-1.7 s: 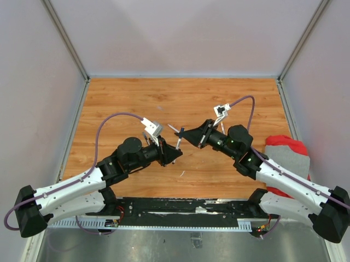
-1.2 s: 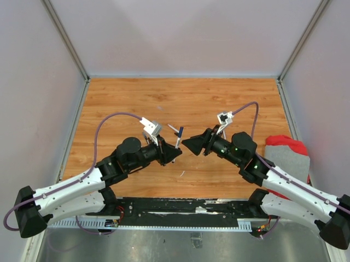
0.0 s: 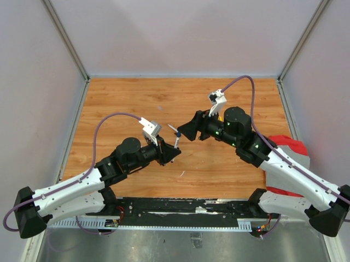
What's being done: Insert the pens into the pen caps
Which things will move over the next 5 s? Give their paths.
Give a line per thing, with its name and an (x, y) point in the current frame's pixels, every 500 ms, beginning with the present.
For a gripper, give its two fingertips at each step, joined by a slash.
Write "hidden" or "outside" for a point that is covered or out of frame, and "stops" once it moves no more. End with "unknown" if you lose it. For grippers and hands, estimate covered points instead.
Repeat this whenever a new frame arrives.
white marker with blue cap: (177, 145) (176, 146) (176, 148) (174, 153) (173, 157) (174, 156) (175, 150) (175, 147) (174, 146) (174, 146) (186, 142)
robot's left gripper: (180, 150)/(181, 151) (180, 150)/(181, 151) (179, 151)/(180, 152) (177, 158)/(178, 159) (176, 163)/(177, 163) (176, 164)/(177, 165) (181, 152)/(181, 153) (180, 152)/(180, 153) (180, 152)/(180, 153) (179, 152)/(180, 152) (174, 149)/(182, 155)
robot's right gripper: (178, 128)/(188, 124) (175, 128)/(179, 126) (174, 130)/(175, 129) (170, 138)/(171, 138) (171, 143)/(172, 143) (172, 144)/(173, 144) (171, 139)/(182, 134) (180, 140)/(190, 135) (174, 146)/(180, 143) (172, 144)/(173, 144) (181, 141)/(182, 141)

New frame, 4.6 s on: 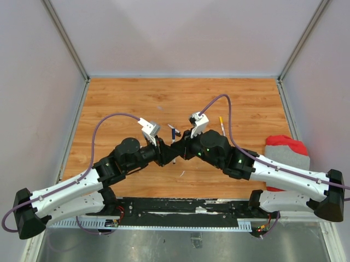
white marker with blue cap: (174, 146) (190, 141) (207, 136) (214, 133) stops
robot's left gripper: (178, 151)/(180, 153) (172, 149)/(181, 155) (154, 131)/(166, 134) (142, 135)/(155, 141) (142, 138)/(155, 143) (142, 138)/(155, 143) (133, 135)/(146, 138) (116, 133)/(130, 135) stops
robot's right gripper: (172, 144)/(173, 144) (188, 138)/(189, 137) (211, 134)/(212, 134) (214, 130)/(215, 129) (213, 130)/(214, 130) (210, 130)/(216, 129) (198, 123)/(206, 120) (156, 137)/(163, 133) (150, 140)/(156, 137) (147, 144)/(152, 141) (147, 147)/(151, 145)

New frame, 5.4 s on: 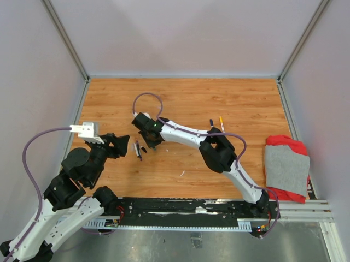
thin purple pen: (139, 151) (139, 151) (139, 151) (139, 151) (139, 151) (139, 151) (139, 151) (139, 151) (139, 151) (147, 151) (154, 153)
short white marker: (136, 150) (136, 150) hidden (136, 150) (136, 150) (136, 150) (136, 150) (136, 150) (137, 150) (145, 150) (153, 151)
black pen cap: (144, 149) (144, 149) hidden (144, 149) (144, 149) (144, 149) (144, 149) (144, 149) (144, 149) (151, 150) (157, 152)
robot's left gripper: (114, 134)/(128, 135) (120, 135)/(134, 135) (132, 146)/(146, 144) (124, 141)/(134, 138) (127, 147)/(134, 144) (129, 148)/(135, 146) (128, 146)/(134, 144) (129, 149)/(132, 148) (130, 147)/(134, 146) (138, 147)/(140, 146) (161, 146)/(163, 145)
robot's right gripper: (152, 146)/(153, 146) (166, 149)/(167, 149) (185, 161)/(186, 161) (190, 161)/(191, 161) (192, 164)/(193, 164) (192, 164)/(193, 164) (191, 165)/(192, 164) (191, 166)/(192, 165) (191, 166)/(192, 166) (191, 165)/(192, 165) (193, 163)/(194, 163)

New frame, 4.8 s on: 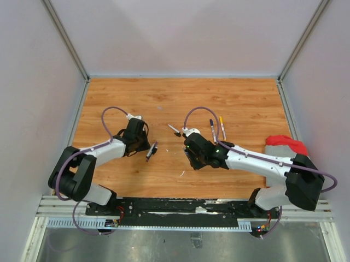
thin light-blue pen: hidden hidden hidden hidden (217, 146) (213, 147) (192, 169) (163, 194) (153, 204) hidden hidden
clear pen cap: hidden hidden hidden hidden hidden (185, 165) (185, 165) (196, 171) hidden hidden (205, 172)
thin purple pen: (151, 152) (157, 155) (162, 157) hidden hidden hidden (162, 157) stops
short white marker: (150, 150) (156, 153) (162, 155) hidden hidden hidden hidden hidden (162, 155) stops
black pen cap: (155, 151) (160, 153) (166, 156) hidden hidden hidden hidden hidden (166, 156) stops
robot's left gripper: (148, 147)/(150, 146) (165, 145)/(166, 145) (161, 141)/(163, 141) (168, 148)/(170, 148) (182, 165)/(185, 166) (182, 159)/(190, 161) (178, 145)/(187, 148) (172, 143)/(181, 144) (156, 142)/(167, 142) (140, 136)/(150, 135) (128, 136)/(139, 134)
robot's right gripper: (192, 164)/(193, 164) (196, 164)/(197, 163) (199, 166)/(200, 166) (204, 163)/(206, 162) (217, 157)/(219, 157) (217, 157)/(218, 157) (196, 156)/(198, 155) (195, 154)/(197, 153) (182, 174)/(190, 169) (162, 199)/(167, 188) (154, 201)/(157, 191)

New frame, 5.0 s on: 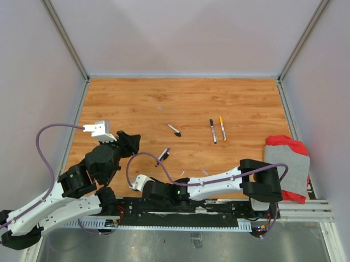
thin light-blue pen: hidden hidden hidden hidden (175, 171) (178, 171) (182, 170) (182, 162) (169, 142) (154, 132) (149, 131)
robot's left gripper: (129, 136)/(139, 134) (127, 137)/(138, 135) (129, 137)/(140, 135) (141, 139)/(152, 139) (163, 148)/(172, 154) (175, 162)/(181, 171) (180, 174)/(181, 175) (178, 169)/(178, 170) (163, 148)/(164, 148) (152, 139)/(153, 140) (148, 140)/(149, 140)
robot's right gripper: (153, 201)/(157, 191) (158, 199)/(160, 193) (164, 197)/(165, 196) (176, 182)/(177, 181) (183, 174)/(183, 172) (188, 167)/(187, 166) (188, 168)/(188, 167) (189, 174)/(186, 160) (195, 151)/(208, 133) (203, 146)/(220, 141) (208, 163)/(225, 158)

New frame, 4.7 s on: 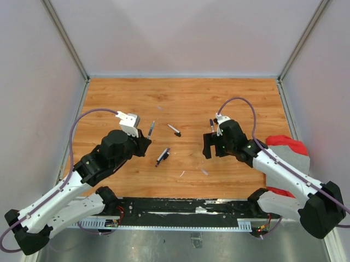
thin light-blue pen: (150, 132) (149, 131) (147, 131) (146, 132) (145, 134) (145, 135) (145, 135) (145, 135) (150, 135) (162, 139) (171, 143)
clear pen cap: (205, 172) (205, 172) (205, 172) (205, 172) (205, 172) (205, 172) (205, 172) (205, 171) hidden (192, 154) (193, 149)
robot's left gripper: (149, 140)/(150, 140) (148, 140)/(149, 140) (146, 140)/(147, 140) (145, 140)/(146, 141) (145, 144)/(146, 144) (145, 144)/(146, 144) (145, 144)/(146, 144) (145, 144)/(146, 144) (150, 143)/(151, 143) (159, 144)/(159, 144) (175, 157)/(176, 158)
robot's right gripper: (204, 152)/(222, 148) (207, 167)/(223, 161) (202, 156)/(219, 148) (204, 157)/(221, 149) (203, 164)/(216, 156) (201, 172)/(209, 165) (201, 173)/(206, 169) (203, 171)/(205, 170) (199, 161)/(200, 160) (195, 153)/(197, 152) (193, 145)/(194, 144)

